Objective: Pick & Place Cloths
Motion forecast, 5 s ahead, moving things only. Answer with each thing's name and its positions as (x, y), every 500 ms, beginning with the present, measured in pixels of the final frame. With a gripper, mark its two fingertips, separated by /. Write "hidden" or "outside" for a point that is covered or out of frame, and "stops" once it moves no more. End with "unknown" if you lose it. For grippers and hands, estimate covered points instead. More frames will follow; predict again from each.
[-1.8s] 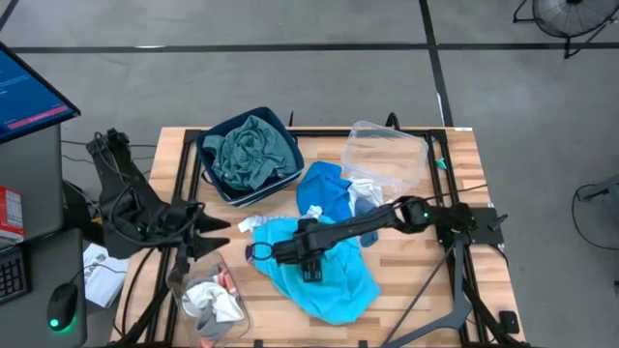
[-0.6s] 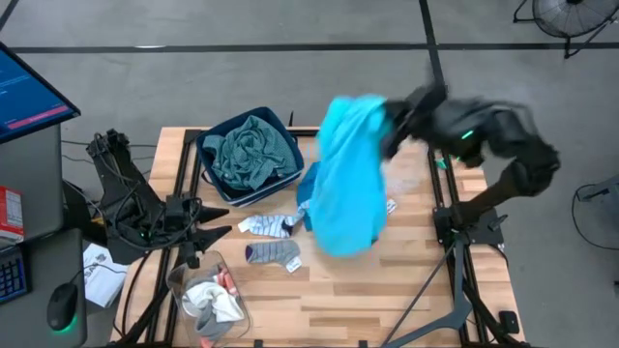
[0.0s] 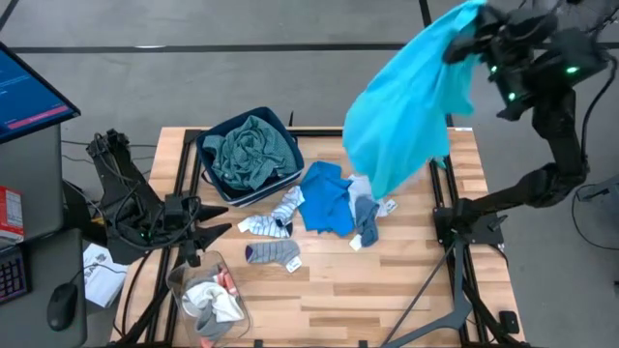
turquoise shirt: (409, 104) (436, 104) (410, 129) (388, 148) stops
robot's left gripper: (228, 210)/(231, 224) (228, 209)/(231, 224) (228, 209)/(231, 224) (228, 209)/(231, 224) (229, 207)/(232, 222) (231, 199)/(235, 212) (231, 197)/(236, 208) (228, 190)/(234, 202) stops
robot's right gripper: (480, 2)/(480, 2) (481, 1)/(481, 1) (397, 84)/(397, 84) (395, 137)/(395, 137) (392, 155)/(393, 154) (389, 138)/(392, 138) (390, 160)/(390, 160) (383, 164)/(384, 164) (390, 138)/(393, 139) (395, 160)/(395, 160) (390, 163)/(390, 163)

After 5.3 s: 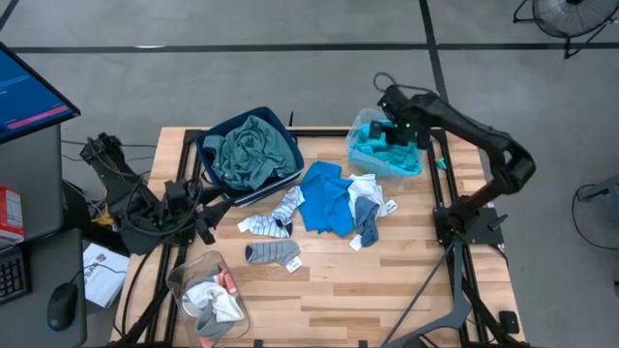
turquoise shirt: (386, 149) (386, 150) (387, 152) (390, 153) (389, 151) (389, 150) (383, 148) (375, 148) (375, 148) (368, 150) (361, 152)
clear plastic bin: (387, 145) (388, 145) (389, 146) (391, 146) (392, 146) (391, 146) (385, 144) (377, 144) (376, 144) (369, 145) (362, 145)
robot's right gripper: (390, 143)/(390, 143) (379, 129)/(379, 129) (378, 154)/(378, 154) (382, 147)/(382, 147) (417, 153)/(419, 153) (430, 172)/(447, 173) (417, 167)/(430, 166) (412, 167)/(414, 167) (422, 160)/(422, 160) (403, 167)/(403, 167) (381, 153)/(381, 153)

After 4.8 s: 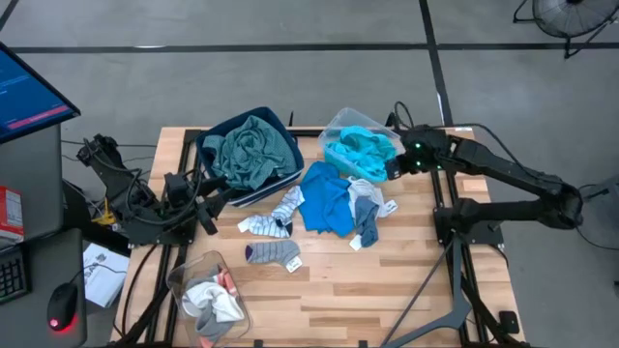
robot's left gripper: (227, 177)/(235, 188) (228, 178)/(235, 188) (230, 181)/(237, 191) (235, 186)/(242, 198) (236, 188)/(243, 199) stops
robot's right gripper: (390, 163)/(390, 163) (381, 175)/(382, 174) (387, 194)/(384, 178) (390, 188)/(386, 170) (388, 179)/(387, 163) (384, 175)/(384, 173) (374, 168)/(374, 168) (368, 160)/(368, 160) (353, 154)/(353, 154) (346, 160)/(347, 160) (364, 138)/(364, 138)

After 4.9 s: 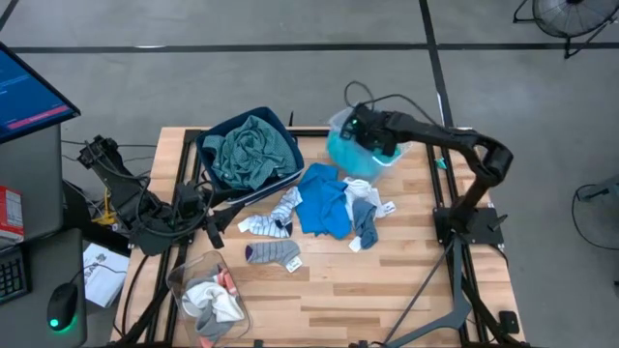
turquoise shirt: (364, 151) (366, 151) (352, 140) (357, 142) (359, 143) (361, 148) (372, 150) (391, 153) (398, 154) stops
clear plastic bin: (368, 143) (367, 145) (357, 137) (359, 138) (361, 139) (362, 144) (374, 143) (392, 145) (400, 146) stops
robot's left gripper: (238, 191)/(244, 203) (237, 190)/(244, 201) (238, 187)/(245, 198) (235, 183)/(243, 194) (235, 183)/(243, 194) (235, 183)/(243, 194) (235, 183)/(243, 194) (232, 177)/(241, 187) (233, 177)/(242, 188) (234, 179)/(242, 190) (251, 196)/(257, 212)
robot's right gripper: (358, 142)/(358, 142) (375, 142)/(375, 142) (368, 152)/(368, 152) (375, 132)/(375, 132) (355, 137)/(355, 137) (361, 156)/(361, 156) (377, 150)/(377, 150) (393, 161)/(393, 161) (394, 153)/(396, 154) (395, 134)/(404, 139) (396, 103)/(402, 107)

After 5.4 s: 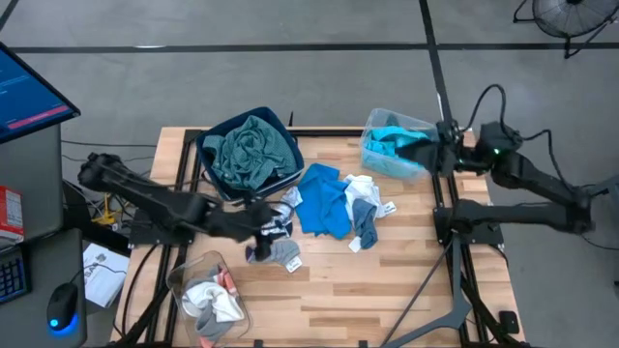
gray sock with purple toe: (273, 254) (273, 254) (273, 254) (272, 252) (257, 253) (221, 284) (202, 303) (203, 309) stops
robot's left gripper: (282, 214)/(287, 232) (289, 229)/(294, 245) (288, 235)/(292, 251) (286, 244)/(287, 251) (282, 243)/(282, 243) (214, 292)/(214, 292) (203, 316)/(203, 316) (212, 310)/(211, 318) (229, 269)/(227, 284) (232, 251)/(229, 267) (236, 244)/(235, 260)
robot's right gripper: (397, 154)/(392, 150) (372, 212)/(366, 203) (341, 243)/(341, 231) (336, 255)/(336, 243) (335, 252)/(336, 240) (335, 252)/(336, 239) (331, 233)/(335, 218) (337, 216)/(345, 204) (331, 228)/(337, 212) (335, 235)/(340, 222) (339, 203)/(340, 201)

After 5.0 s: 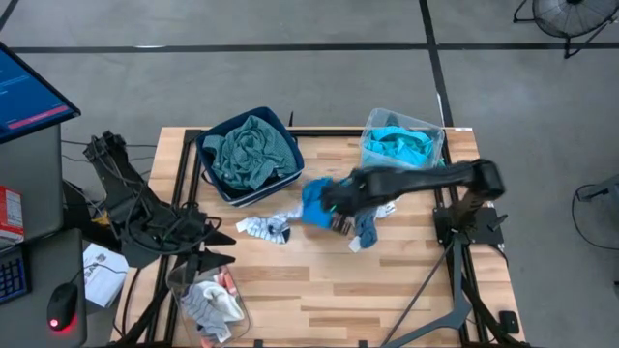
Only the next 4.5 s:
blue cloth: (323, 202) (375, 134) (384, 136) (394, 137) (395, 140) (397, 142) stops
robot's left gripper: (236, 244)/(235, 260) (237, 240)/(236, 256) (237, 240)/(236, 257) (237, 239)/(236, 256) (237, 240)/(236, 256) (237, 239)/(236, 256) (237, 237)/(236, 254) (237, 228)/(238, 245) (252, 216)/(257, 234) (294, 228)/(295, 246)
robot's right gripper: (339, 203)/(340, 201) (390, 124)/(392, 123) (420, 109)/(422, 108) (403, 131)/(404, 130) (396, 135)/(398, 135) (386, 145)/(387, 145) (393, 156)/(396, 157) (392, 148)/(397, 149) (397, 119)/(414, 120) (407, 143)/(421, 140)

